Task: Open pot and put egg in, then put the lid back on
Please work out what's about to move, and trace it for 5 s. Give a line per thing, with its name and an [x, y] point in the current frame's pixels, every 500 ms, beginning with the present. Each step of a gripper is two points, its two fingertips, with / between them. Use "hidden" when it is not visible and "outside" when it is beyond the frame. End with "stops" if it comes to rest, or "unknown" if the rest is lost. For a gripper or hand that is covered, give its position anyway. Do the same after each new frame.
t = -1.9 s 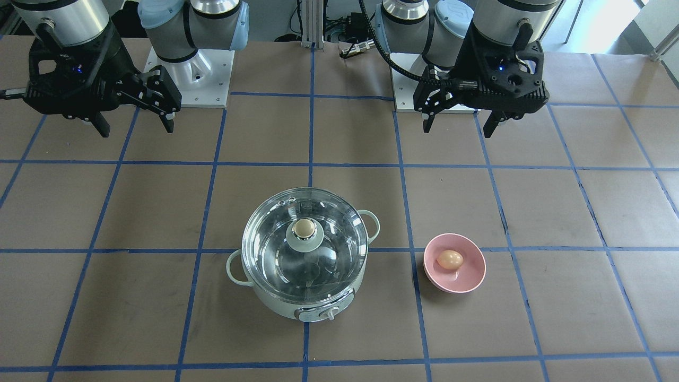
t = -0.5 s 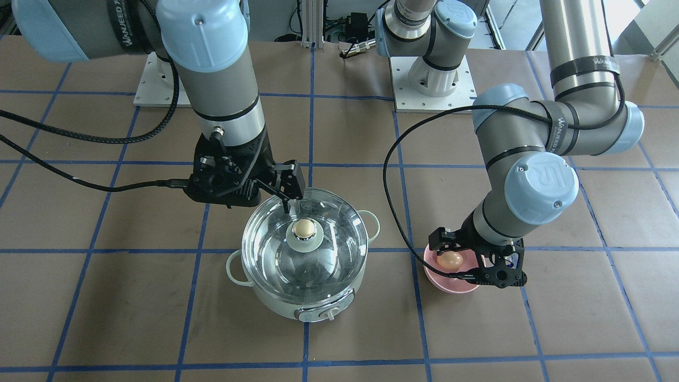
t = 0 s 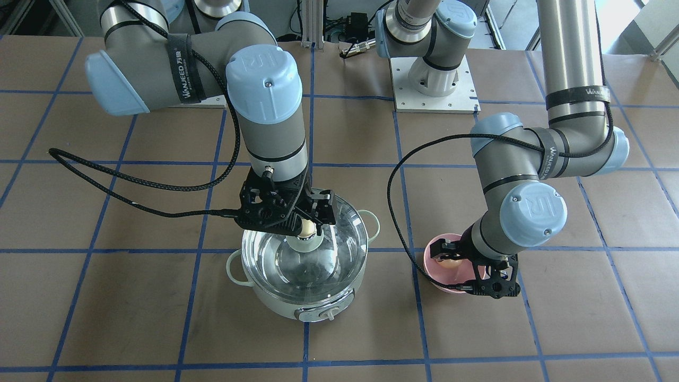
glass pot lid: [304, 243] [304, 243] [304, 243] [306, 241] [308, 238] [250, 224] [169, 204] [88, 185] [79, 181] stops
brown egg: [450, 259] hidden hidden hidden hidden hidden hidden hidden hidden [342, 230] [318, 253]
robot's left gripper: [473, 257]/[434, 254] [465, 257]/[427, 254] [463, 258]/[425, 255] [460, 259]/[424, 256] [457, 258]/[426, 255] [454, 258]/[425, 255] [451, 257]/[426, 256] [460, 250]/[434, 249] [434, 227]/[405, 228] [349, 225]/[320, 225] [313, 242]/[285, 242]
robot's right gripper: [315, 229]/[268, 220] [317, 229]/[273, 220] [318, 231]/[276, 223] [312, 231]/[286, 227] [315, 228]/[291, 224] [293, 215]/[267, 212] [168, 184]/[138, 183] [94, 162]/[61, 161] [84, 156]/[51, 155] stops

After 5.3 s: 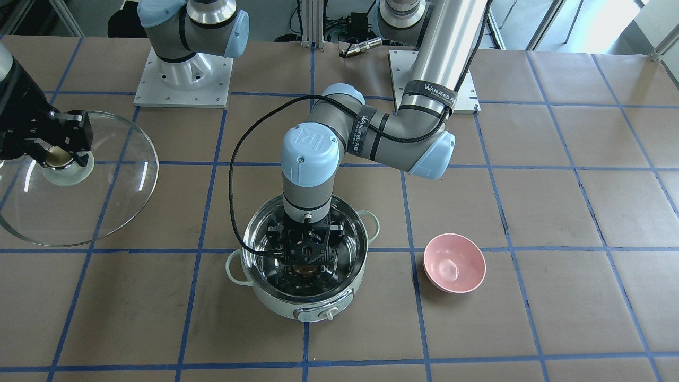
glass pot lid: [75, 178] [78, 177] [120, 187] [175, 199] [222, 212] [267, 224] [311, 237] stops
robot's left gripper: [314, 246]/[287, 246] [321, 244]/[282, 244] [329, 213]/[284, 212] [384, 149]/[334, 148] [454, 150]/[406, 149] [473, 147]/[422, 147] [470, 144]/[417, 143] stops
robot's right gripper: [83, 155]/[49, 155] [85, 155]/[52, 154] [96, 155]/[64, 153] [172, 173]/[141, 169] [264, 210]/[237, 206] [309, 226]/[284, 221] [323, 225]/[299, 220] [321, 225]/[297, 222] stops

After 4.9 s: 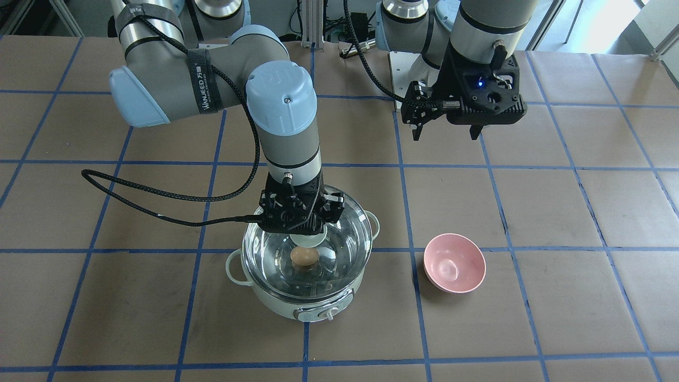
robot's right gripper: [318, 226]/[294, 223] [316, 225]/[292, 223] [315, 225]/[291, 223] [312, 227]/[288, 225] [313, 228]/[289, 227] [313, 230]/[288, 229] [313, 230]/[288, 228] [313, 230]/[287, 228] [314, 231]/[280, 228] [241, 213]/[189, 213] [155, 173]/[95, 171]

